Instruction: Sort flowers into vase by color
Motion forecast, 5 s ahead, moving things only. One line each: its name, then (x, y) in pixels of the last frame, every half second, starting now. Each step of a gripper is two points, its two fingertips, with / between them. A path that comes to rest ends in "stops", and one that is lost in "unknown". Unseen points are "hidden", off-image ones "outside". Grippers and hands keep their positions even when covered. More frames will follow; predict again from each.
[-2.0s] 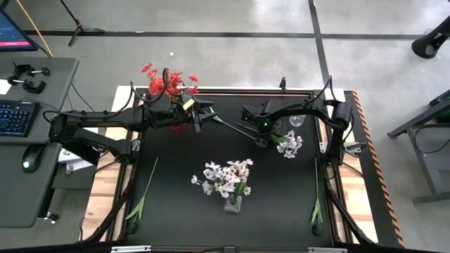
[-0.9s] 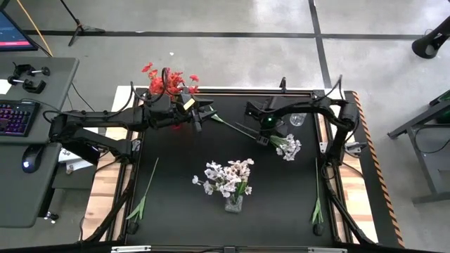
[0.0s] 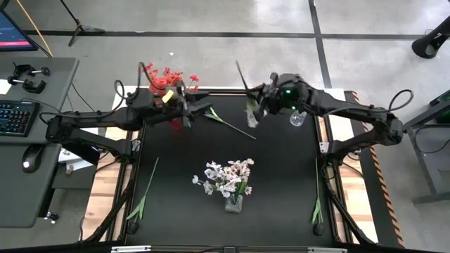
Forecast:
white flower bunch: (250, 105) (243, 113) (259, 139) (275, 105) (307, 76) (277, 64) (270, 71) (282, 84) (307, 65) (337, 30) (349, 42)
left gripper: (210, 93)/(212, 105) (206, 91)/(208, 100) (200, 88)/(197, 98) (195, 88)/(191, 99) (180, 83)/(175, 95) (179, 83)/(174, 95) (179, 84)/(174, 97) (179, 84)/(174, 97) (179, 84)/(174, 97) (178, 84)/(173, 97) (176, 83)/(171, 96)
right gripper: (247, 94)/(249, 90) (261, 106)/(261, 101) (279, 139)/(278, 134) (300, 111)/(301, 105) (332, 97)/(335, 91) (308, 86)/(310, 80) (303, 92)/(306, 87) (315, 107)/(319, 102) (333, 95)/(338, 92) (353, 70)/(359, 67) (363, 84)/(368, 80)

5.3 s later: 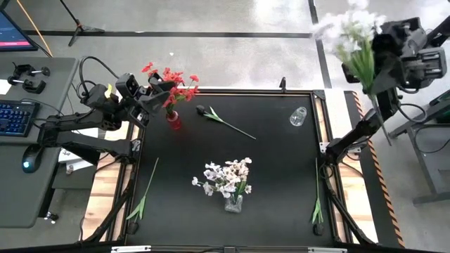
white flower bunch: (356, 49) (310, 73) (264, 97) (217, 122) (262, 97) (221, 90) (183, 89) (189, 66) (246, 10) (251, 32) (279, 95)
left gripper: (175, 83)/(169, 95) (167, 84)/(161, 96) (159, 85)/(152, 97) (151, 86)/(143, 98) (154, 87)/(147, 99) (157, 87)/(150, 100) (154, 84)/(146, 97) (150, 81)/(141, 93) (150, 77)/(142, 90) (155, 85)/(148, 97) (168, 92)/(162, 103)
right gripper: (368, 93)/(373, 89) (331, 87)/(332, 86) (293, 82)/(292, 84) (256, 77)/(251, 82) (306, 57)/(301, 62) (259, 51)/(254, 55) (214, 56)/(209, 61) (209, 48)/(206, 54) (244, 24)/(243, 31) (250, 59)/(250, 66) (282, 127)/(281, 134)

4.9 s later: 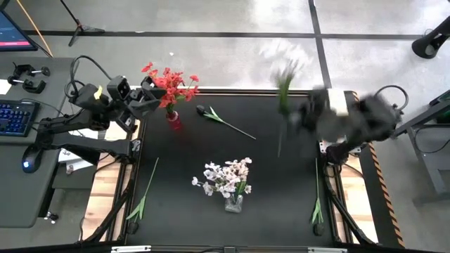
white flower bunch: (284, 76) (260, 174) (261, 191) (261, 209) (250, 212) (234, 210) (219, 208) (218, 205) (216, 202) stops
left gripper: (166, 91)/(160, 103) (174, 95)/(169, 105) (176, 94)/(170, 104) (178, 93)/(171, 103) (178, 93)/(172, 103) (179, 94)/(173, 104) (180, 95)/(174, 104) (180, 95)/(174, 104) (181, 95)/(174, 104) (181, 95)/(175, 105) (185, 102)/(179, 111)
right gripper: (283, 113)/(283, 119) (276, 185)/(276, 191) (275, 197)/(274, 203) (274, 208)/(273, 215) (263, 207)/(263, 213) (251, 202)/(251, 208) (238, 197)/(239, 202) (236, 195)/(235, 206) (233, 193)/(231, 209) (260, 172)/(263, 189) (270, 135)/(271, 148)

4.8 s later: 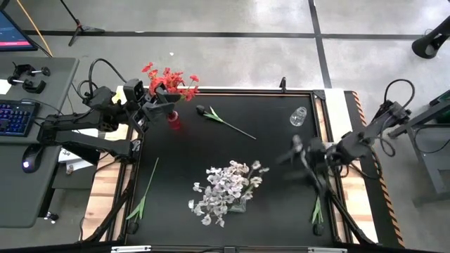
black tulip: (221, 120) (221, 120) (221, 120) (221, 120) (221, 120) (228, 117) (252, 92) (289, 78) (317, 68) (314, 72) (310, 77)
left gripper: (181, 96)/(175, 106) (183, 107)/(178, 116) (166, 106)/(160, 117) (175, 99)/(171, 109) (187, 92)/(185, 101) (174, 93)/(173, 104) (164, 97)/(161, 110) (179, 92)/(176, 104) (191, 88)/(189, 100) (194, 89)/(193, 101) (197, 90)/(196, 101)
right gripper: (276, 160)/(283, 177) (259, 115)/(255, 124) (237, 116)/(235, 124) (230, 118)/(227, 125) (228, 120)/(224, 126) (235, 119)/(233, 122) (259, 99)/(257, 103) (286, 95)/(285, 99) (308, 93)/(307, 97) (306, 97)/(305, 101) (304, 100)/(303, 105)

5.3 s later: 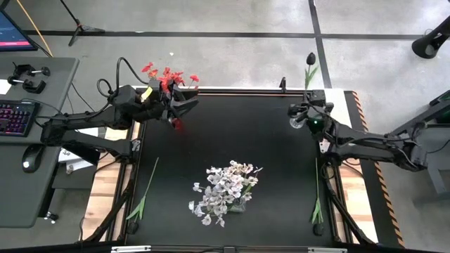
black tulip: (308, 79) (304, 86) (302, 90) stops
black tulip: (317, 204) (317, 204) (317, 204) (317, 204) (317, 204) (317, 204) (317, 202) (317, 200) (310, 199) (303, 199) (303, 199)
right gripper: (303, 103)/(302, 107) (302, 104)/(300, 109) (302, 112)/(300, 120) (303, 138)/(303, 148) (307, 180)/(317, 184) (311, 196)/(322, 199) (313, 200)/(321, 201) (314, 199)/(319, 200) (309, 197)/(313, 198) (299, 194)/(306, 197) (297, 192)/(307, 198)

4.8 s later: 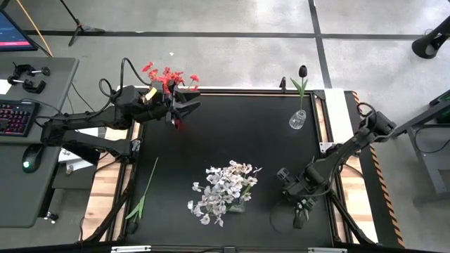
black tulip: (303, 199) (303, 199) (302, 199) (299, 197) (297, 196) (297, 197) (283, 171) (264, 113) (291, 70) (313, 79) (311, 83)
left gripper: (200, 92)/(200, 103) (200, 92)/(200, 103) (200, 92)/(200, 103) (200, 92)/(200, 103) (200, 92)/(200, 103) (198, 91)/(198, 102) (186, 83)/(185, 96) stops
right gripper: (296, 193)/(307, 198) (298, 192)/(308, 197) (299, 192)/(308, 195) (297, 191)/(303, 194) (296, 191)/(300, 193) (297, 192)/(301, 194) (288, 169)/(289, 172) (269, 119)/(267, 122) (289, 85)/(288, 89) (310, 92)/(308, 96) (308, 95)/(307, 99)

